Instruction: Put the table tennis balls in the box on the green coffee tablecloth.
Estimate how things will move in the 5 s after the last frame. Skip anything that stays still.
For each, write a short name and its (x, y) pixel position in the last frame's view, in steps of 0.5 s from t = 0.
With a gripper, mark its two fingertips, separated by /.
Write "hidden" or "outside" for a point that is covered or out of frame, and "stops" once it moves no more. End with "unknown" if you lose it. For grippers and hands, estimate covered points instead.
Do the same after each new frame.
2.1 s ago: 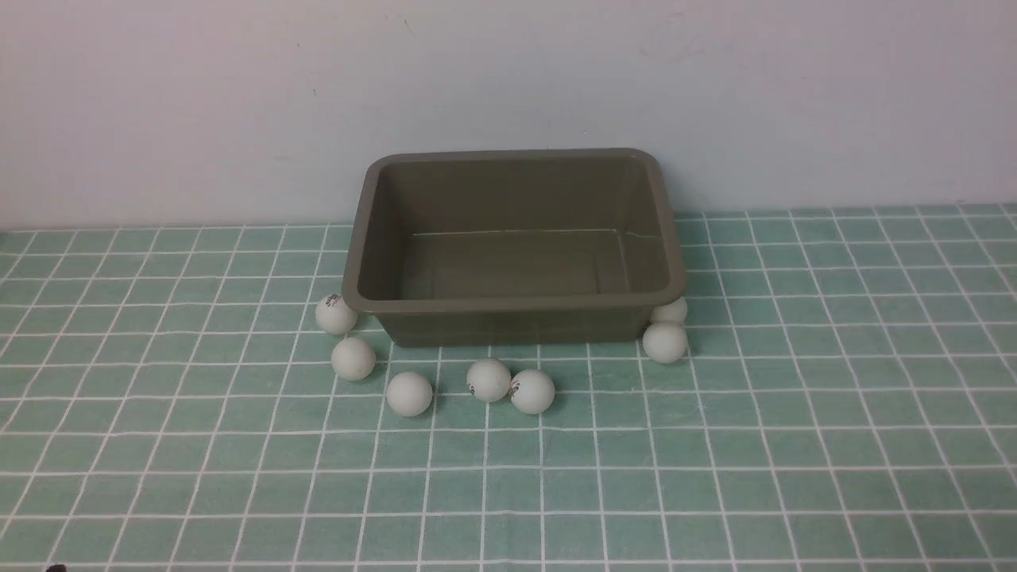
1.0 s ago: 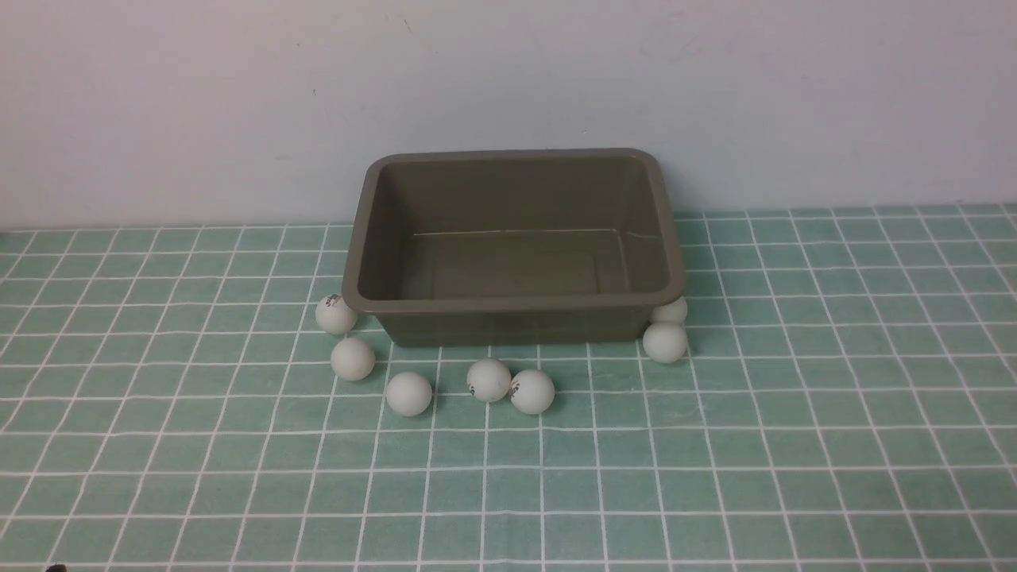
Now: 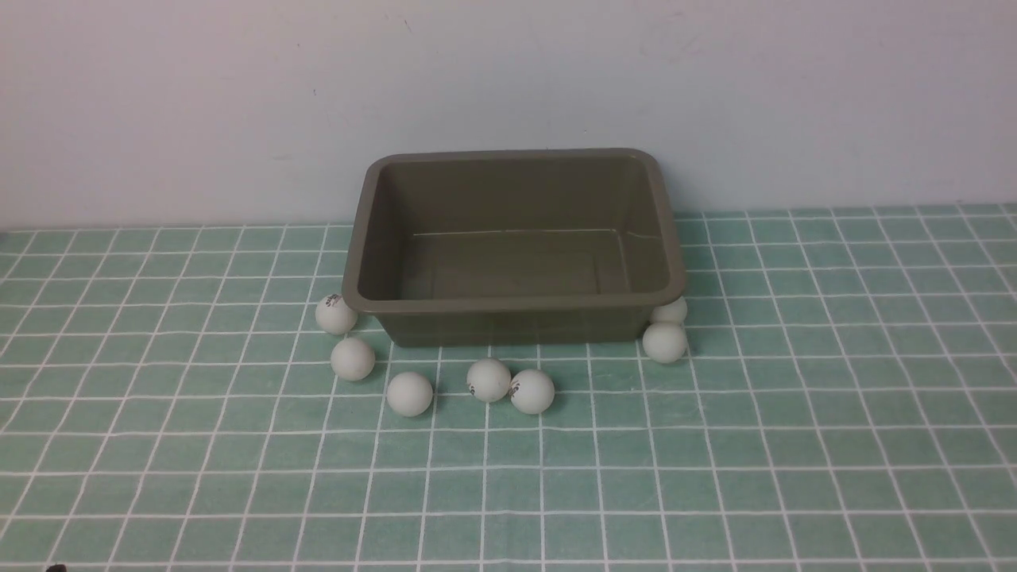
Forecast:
robot's left gripper: outside outside outside/(55, 549) outside/(32, 505) outside/(20, 495) outside/(31, 503) outside/(46, 486) (111, 561)/outside (60, 452)/(134, 499) (54, 411)/(135, 458) (44, 391)/(128, 438)
robot's right gripper: outside outside outside outside outside outside outside outside outside (869, 394)/(911, 363) (819, 236)/(858, 216)

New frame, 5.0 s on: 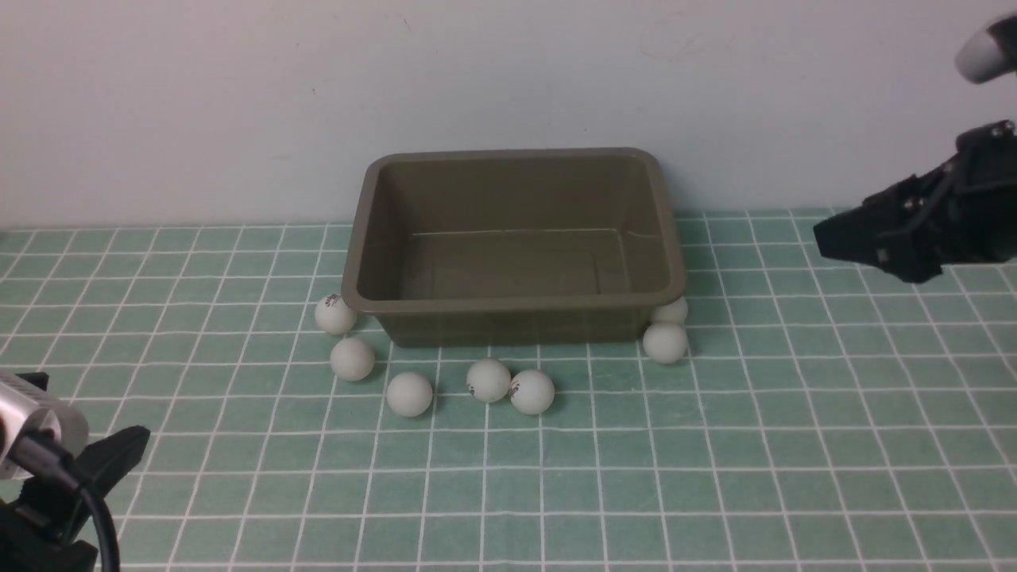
white table tennis ball: (664, 342) (664, 342) (664, 342) (664, 342) (664, 342) (664, 342) (664, 342) (664, 342) (664, 342) (693, 339) (740, 334)
robot's left gripper: (44, 391)/(128, 438) (16, 345)/(108, 390) (17, 345)/(108, 390) (18, 348)/(109, 392) (19, 349)/(109, 393) (26, 360)/(115, 405) stops
robot's right gripper: (819, 236)/(858, 216) (803, 268)/(834, 243) (798, 217)/(831, 188) (731, 260)/(759, 238) (714, 277)/(742, 262) (703, 328)/(722, 314) (673, 342)/(698, 323) (663, 343)/(691, 323) (656, 351)/(685, 332) (655, 331)/(680, 321) (716, 333)/(740, 321)

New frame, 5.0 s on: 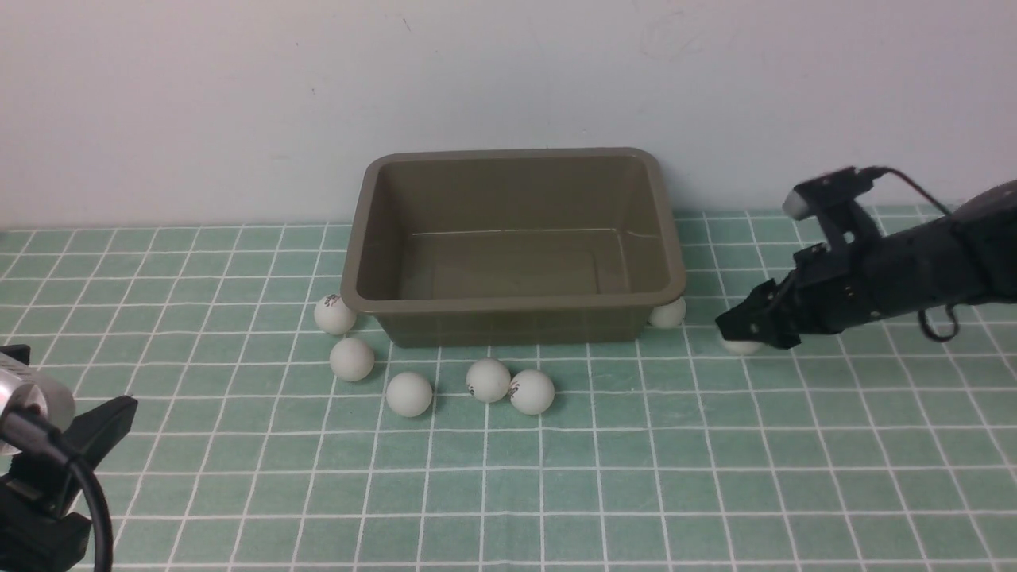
white table tennis ball: (740, 334) (690, 320) (639, 306) (620, 302) stops
white table tennis ball: (666, 308) (667, 310) (668, 311) (669, 311) (669, 311) (669, 311) (669, 311) (669, 311) (712, 238) (679, 220) (571, 266)
robot's right gripper: (716, 333)/(740, 321) (655, 252)/(676, 239) (606, 246)/(634, 231) (740, 150)/(777, 116) (799, 241)/(818, 205) (715, 302)/(728, 262) (674, 320)/(687, 280) (663, 325)/(676, 294) (735, 247)/(751, 221) (630, 236)/(645, 213) (636, 203)/(669, 181)

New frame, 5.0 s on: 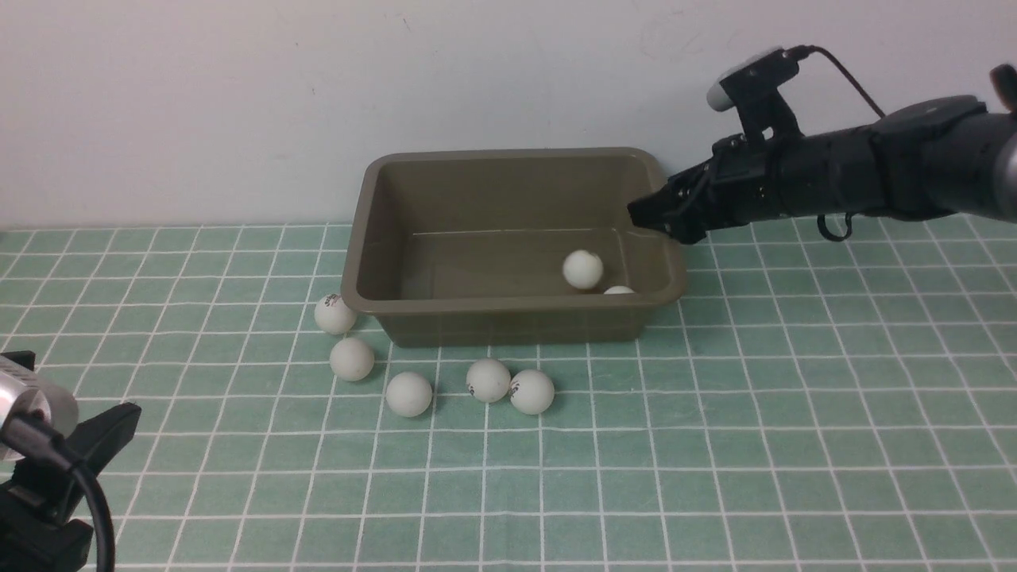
white table tennis ball: (618, 304) hidden hidden hidden (541, 308) (547, 307) stops
white table tennis ball: (583, 268) (471, 241) (426, 230) stops
white table tennis ball: (532, 391) (532, 391) (532, 391) (532, 391) (532, 391) (532, 391) (534, 388) (543, 367) (553, 347) (571, 289) (572, 235)
white table tennis ball: (488, 380) (488, 380) (488, 380) (488, 380) (488, 380) (488, 380) (486, 380) (469, 378) (453, 376) (439, 371) (431, 365)
robot's left gripper: (33, 371)/(120, 417) (33, 371)/(120, 417) (33, 371)/(120, 417) (35, 373)/(122, 418) (45, 390)/(129, 437) (46, 392)/(130, 439) (46, 392)/(130, 439) (46, 392)/(130, 439) (46, 392)/(129, 439) (46, 393)/(130, 440) (50, 400)/(133, 448)
robot's right gripper: (635, 208)/(668, 187) (794, 31)/outside (848, 86)/(888, 57) (616, 328)/(652, 291) (557, 412)/(595, 376) (535, 408)/(571, 373) (519, 409)/(555, 377) (527, 412)/(549, 391) (569, 400)/(589, 373) (561, 270)/(585, 242) (610, 236)/(647, 207)

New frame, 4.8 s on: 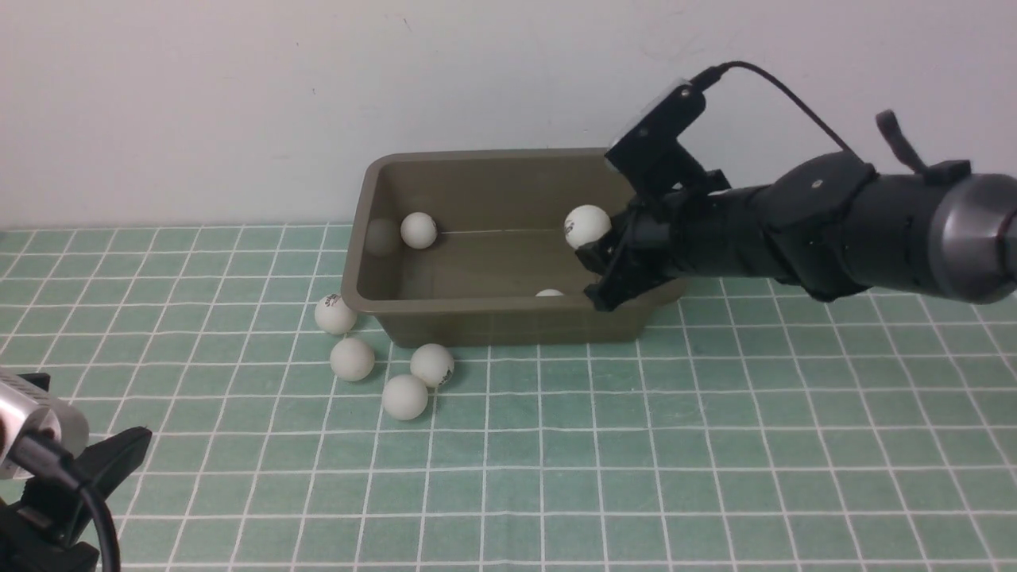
white table tennis ball: (588, 229) (542, 248) (495, 268) (467, 280) hidden (515, 308) (515, 308) (512, 308) (507, 308) (500, 308) (489, 308)
white table tennis ball: (405, 397) (404, 397) (403, 397) (402, 397) (402, 397) (402, 397) (402, 397) (402, 397) (405, 400) (417, 404) (461, 406)
robot's left gripper: (48, 395)/(131, 442) (50, 400)/(133, 448) (62, 398)/(143, 443) (66, 397)/(148, 441) (81, 393)/(161, 437) (226, 367)/(282, 395) (283, 322)/(330, 336) (357, 360)/(395, 394) (378, 371)/(419, 399) (389, 387)/(423, 411) (433, 404)/(456, 423)
robot's right gripper: (579, 257)/(603, 233) (631, 174)/(688, 135) outside (714, 144)/(758, 129) (994, 222)/outside outside outside outside outside outside outside

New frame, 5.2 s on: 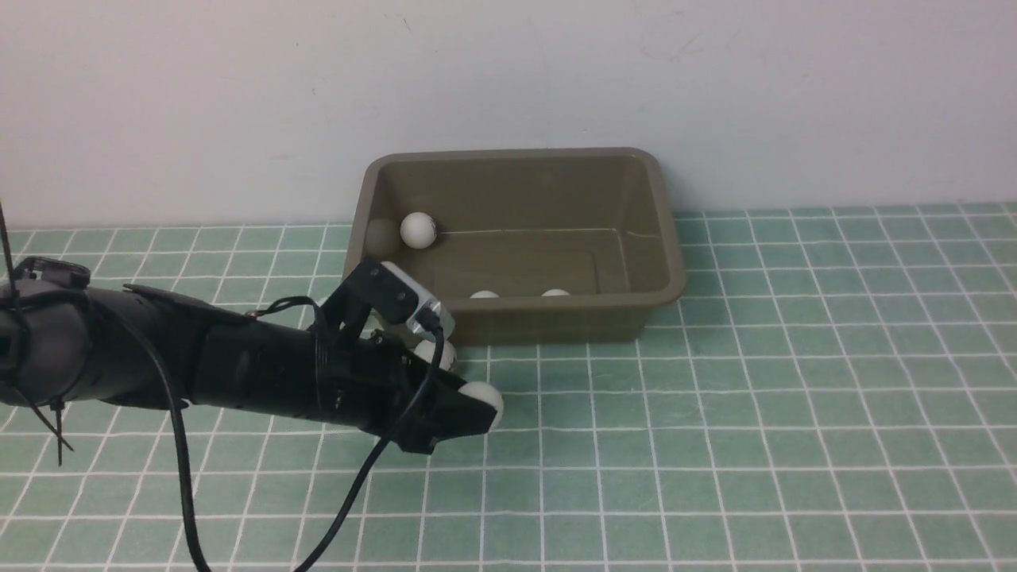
white table tennis ball: (485, 308) (469, 310) (472, 310) (507, 309) (526, 308) stops
white table tennis ball: (434, 357) (429, 362) (429, 364) (428, 370) (427, 375) (426, 377) (426, 377) (426, 377) (429, 376) (435, 374) (442, 369)
white table tennis ball: (478, 407) (462, 261) hidden (454, 315) (470, 312) (480, 310) (473, 310) (461, 310) (463, 310) stops
robot's left gripper: (469, 400)/(489, 422) (455, 258)/(478, 284) (437, 241)/(466, 274) (410, 134)/(456, 164) (395, 244)/(435, 266) (389, 361)/(425, 374) (400, 341)/(437, 350) (397, 359)/(433, 365) (400, 362)/(442, 371) (411, 387)/(451, 399) (412, 378)/(455, 394)

